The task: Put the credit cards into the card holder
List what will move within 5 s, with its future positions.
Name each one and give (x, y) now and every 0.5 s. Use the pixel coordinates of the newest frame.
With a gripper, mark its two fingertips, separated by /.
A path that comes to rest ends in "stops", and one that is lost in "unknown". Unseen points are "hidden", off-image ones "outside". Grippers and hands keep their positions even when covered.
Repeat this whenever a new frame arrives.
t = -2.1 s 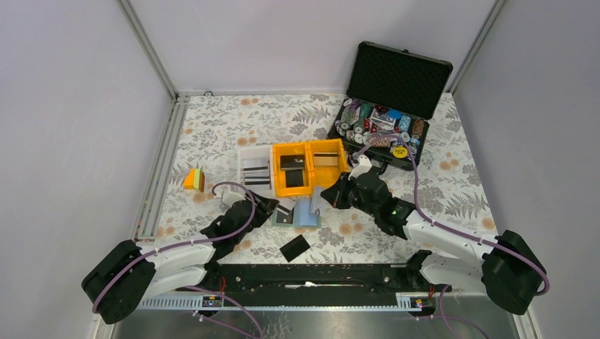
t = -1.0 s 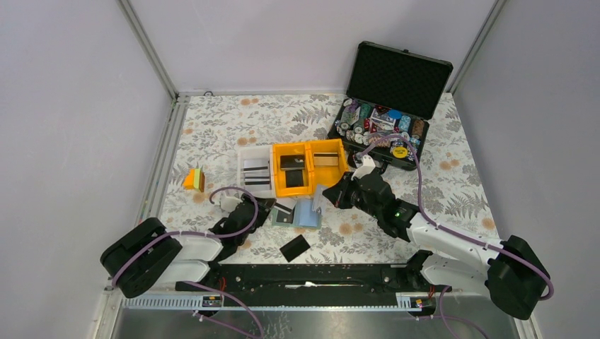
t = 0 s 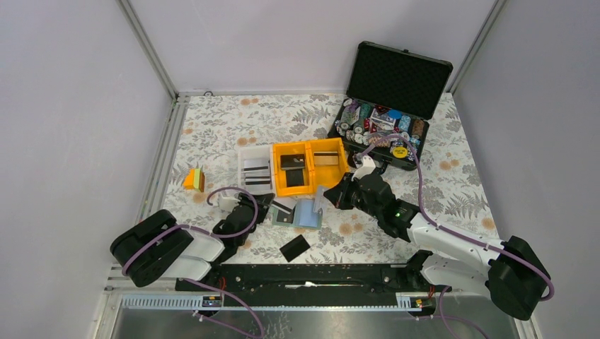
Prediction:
white card with black stripe: (284, 204) (284, 204) (285, 204) (287, 203) (288, 202) (288, 201) (288, 198) (289, 199) (291, 205) (293, 214) (294, 212)
silver credit card: (320, 199) (320, 199) (322, 198) (322, 198) (322, 198) (323, 198) (325, 197) (327, 196) (329, 202) (329, 218) (328, 219)
white plastic bin: (256, 171) (256, 171) (257, 171) (258, 171) (258, 171) (257, 167) (256, 161) stops
robot's left gripper: (271, 199)/(273, 194) (270, 204)/(272, 199) (272, 203)/(273, 198) (275, 202)/(276, 196) (277, 200)/(277, 198) (277, 197)/(277, 197) (278, 189)/(278, 189) (276, 194)/(276, 194) (288, 195)/(288, 195) (292, 205)/(292, 205) (292, 202)/(292, 202)
robot's right gripper: (325, 193)/(325, 193) (326, 193)/(326, 193) (326, 192)/(326, 192) (328, 192)/(328, 192) (328, 192)/(328, 192) (328, 192)/(328, 192) (331, 191)/(331, 191) (329, 186)/(329, 186) (333, 197)/(333, 197) (331, 210)/(331, 210) (329, 210)/(329, 210)

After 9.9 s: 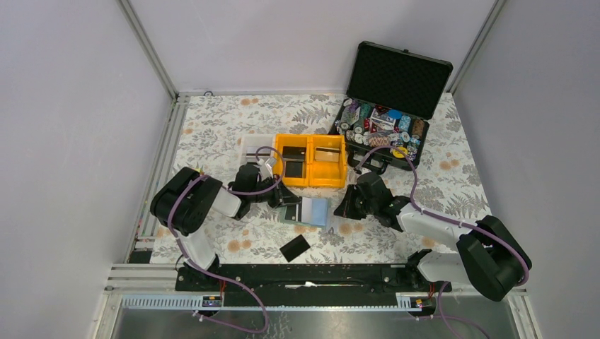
silver credit card: (334, 220) (334, 220) (334, 220) (334, 220) (334, 220) (334, 220) (335, 218) (338, 212) (334, 208) stops
robot's left gripper: (302, 200)/(302, 200) (302, 201)/(303, 201) (297, 203)/(305, 201) (295, 205)/(304, 204) (300, 206)/(308, 206) (308, 206)/(316, 205) (304, 206)/(314, 205) (278, 197)/(294, 195) (273, 204)/(286, 201) stops
robot's right gripper: (335, 212)/(335, 212) (335, 212)/(335, 212) (336, 212)/(336, 212) (336, 212)/(336, 212) (336, 212)/(336, 212) (336, 212)/(336, 212) (337, 210)/(337, 210) (340, 202)/(340, 202) (334, 200)/(334, 200) stops

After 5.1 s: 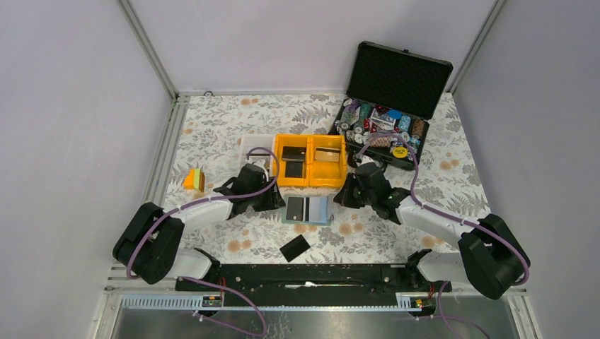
robot's left gripper: (275, 206)/(285, 204) (280, 206)/(286, 205) (284, 206)/(288, 206) (277, 203)/(289, 202) (296, 203)/(308, 201) (302, 209)/(314, 207) (303, 208)/(315, 206) (306, 211)/(319, 208) (311, 211)/(324, 209) (311, 212)/(325, 211) (315, 212)/(330, 212)

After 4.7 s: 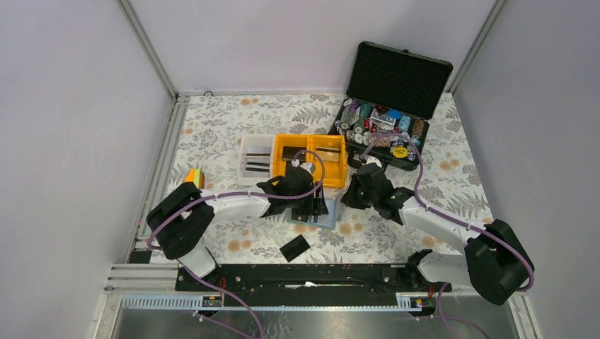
silver credit card: (340, 207) (340, 208) (339, 208) (338, 208) (338, 207) (337, 208) (336, 208) (330, 203) (327, 196) (327, 192) (324, 198)
robot's left gripper: (313, 212)/(327, 212) (316, 213)/(331, 213) (300, 199)/(319, 200) (267, 196)/(287, 196) (275, 201)/(280, 201) (279, 201)/(280, 201) (280, 201)/(281, 201) (284, 202)/(285, 202) (287, 204)/(288, 204) (271, 198)/(290, 196) (287, 193)/(304, 195)
robot's right gripper: (343, 199)/(343, 199) (343, 199)/(343, 199) (342, 200)/(342, 200) (341, 199)/(341, 199) (341, 199)/(341, 199) (342, 200)/(342, 200) (340, 201)/(340, 201) (335, 196)/(335, 196) (331, 194)/(331, 194) (332, 181)/(332, 181) (330, 187)/(330, 187)

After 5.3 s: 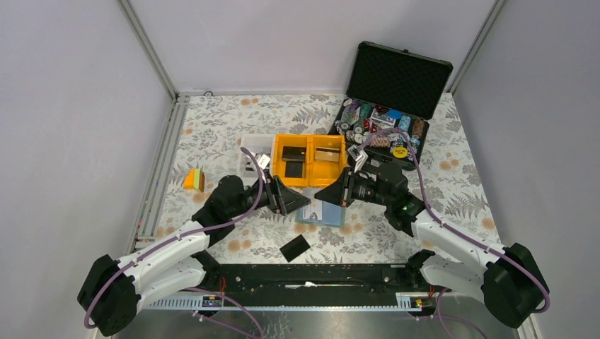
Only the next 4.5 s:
silver credit card: (312, 210) (311, 211) (309, 213) (317, 212) (329, 209) (328, 208) (325, 209) stops
robot's left gripper: (300, 195)/(310, 199) (305, 206)/(305, 206) (303, 203)/(303, 203) (287, 204)/(304, 204) (282, 212)/(302, 208) (286, 210)/(300, 207) (292, 209)/(294, 209) stops
robot's right gripper: (315, 195)/(315, 195) (311, 204)/(312, 202) (310, 208)/(310, 207) (325, 213)/(325, 213) (331, 209)/(331, 209) (330, 208)/(330, 208) (325, 208)/(325, 208) (326, 209)/(326, 209) (326, 210)/(326, 210) (321, 212)/(321, 212)

